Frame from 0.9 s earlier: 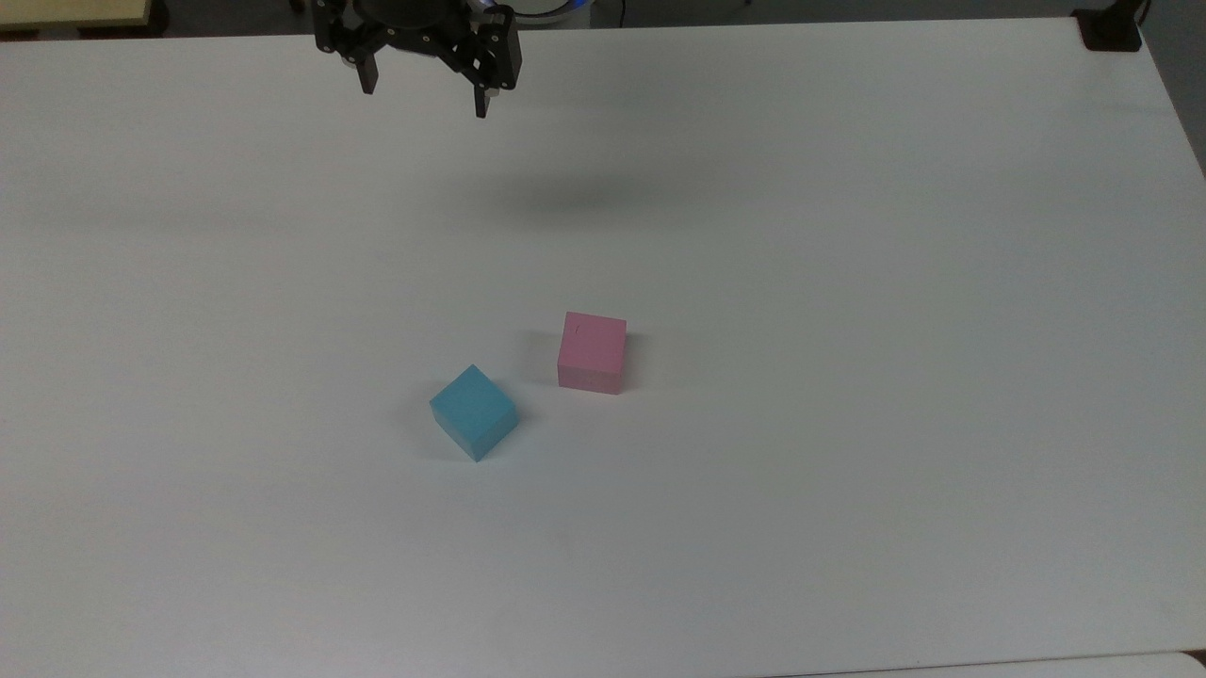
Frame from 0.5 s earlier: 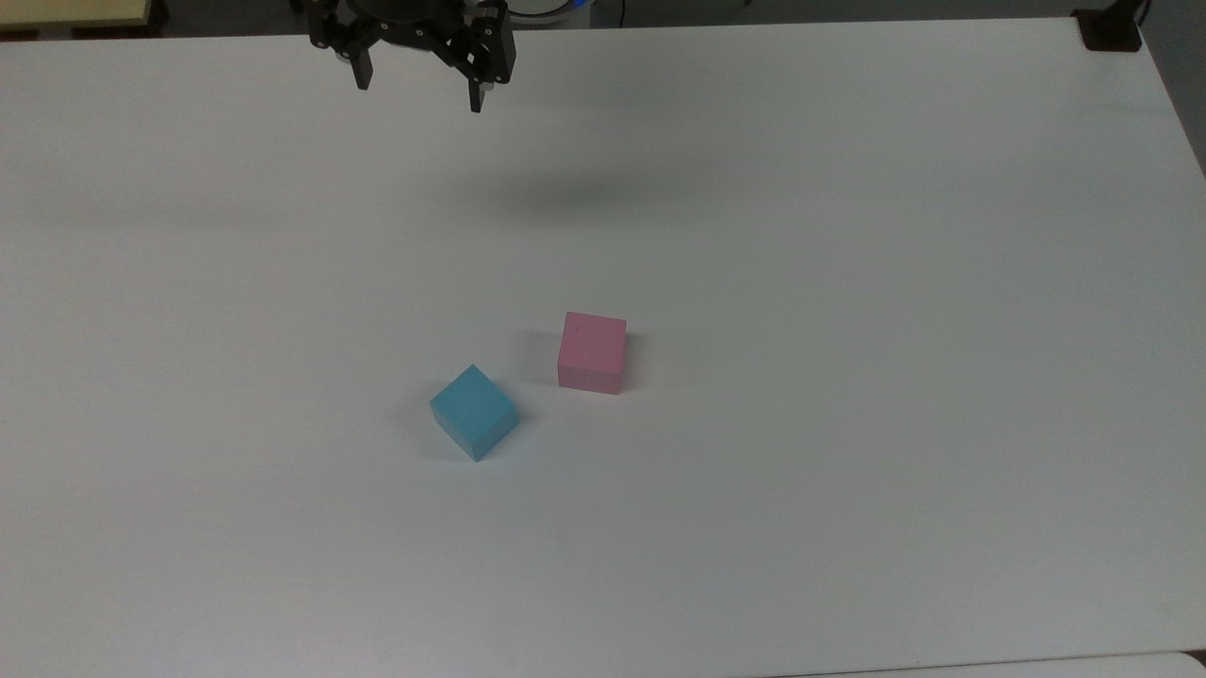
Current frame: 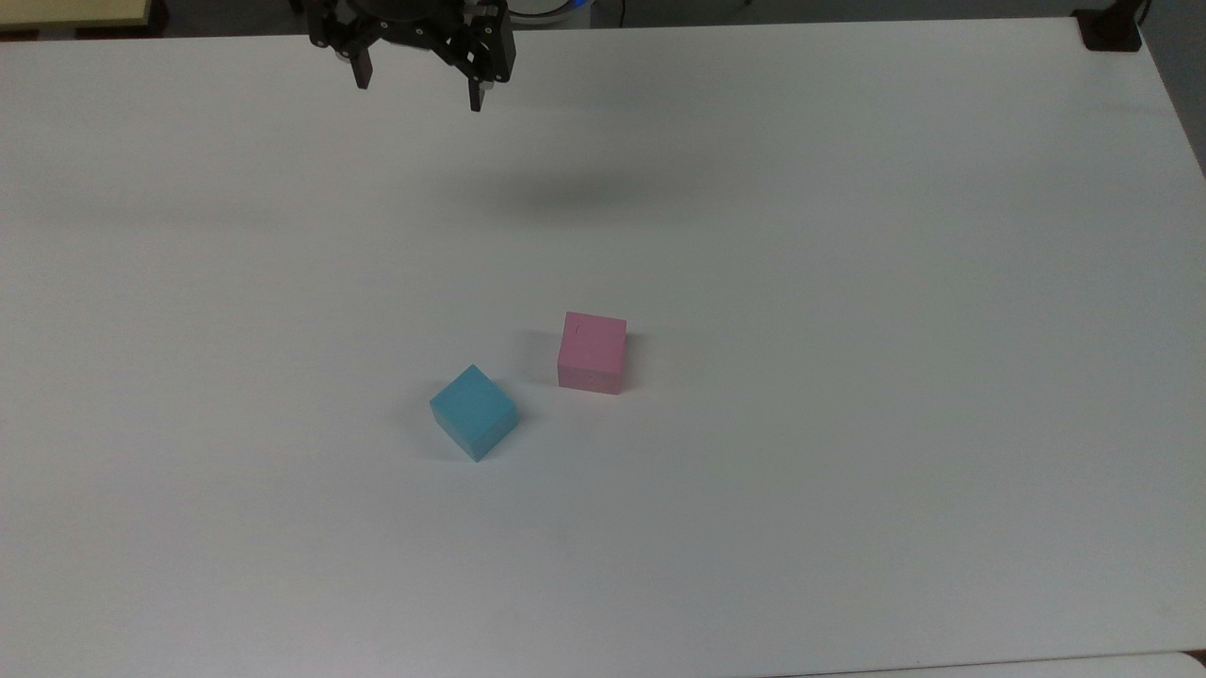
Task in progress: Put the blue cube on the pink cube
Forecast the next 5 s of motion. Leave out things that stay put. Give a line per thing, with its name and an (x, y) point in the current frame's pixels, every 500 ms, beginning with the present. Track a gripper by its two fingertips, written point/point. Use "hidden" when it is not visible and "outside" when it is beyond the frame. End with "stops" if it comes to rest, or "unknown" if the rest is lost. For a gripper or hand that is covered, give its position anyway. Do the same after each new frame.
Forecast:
blue cube: (475, 412) (475, 412) (475, 412) (475, 412) (477, 414) (475, 412) (482, 408) (508, 355) (565, 320) (607, 315) (602, 325)
gripper: (372, 83)/(473, 102) (383, 184)/(483, 176) (406, 349)/(495, 333) (416, 411)/(503, 394) (427, 417)/(512, 399) (421, 409)/(508, 392) (438, 415)/(512, 399) (442, 384)/(503, 380) (546, 312)/(604, 314) (573, 304)/(628, 312) (548, 314)/(624, 324)

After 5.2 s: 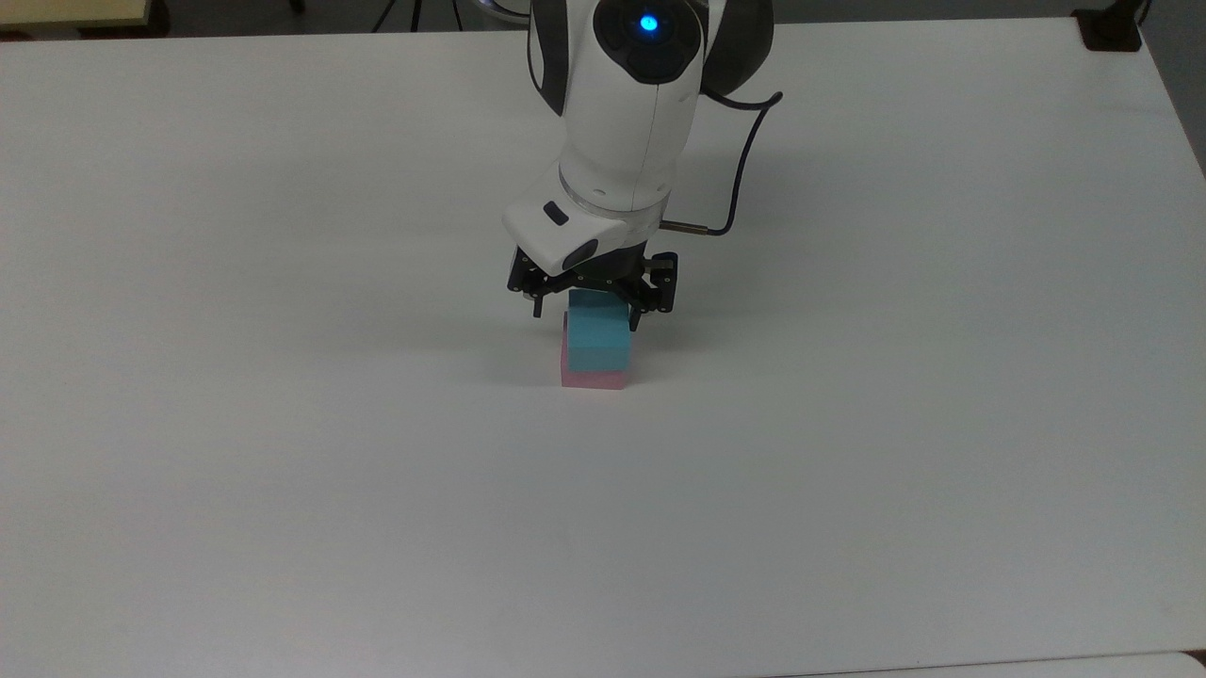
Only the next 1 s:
gripper: (543, 312)/(629, 324) (526, 272)/(620, 285) (369, 111)/(473, 117)

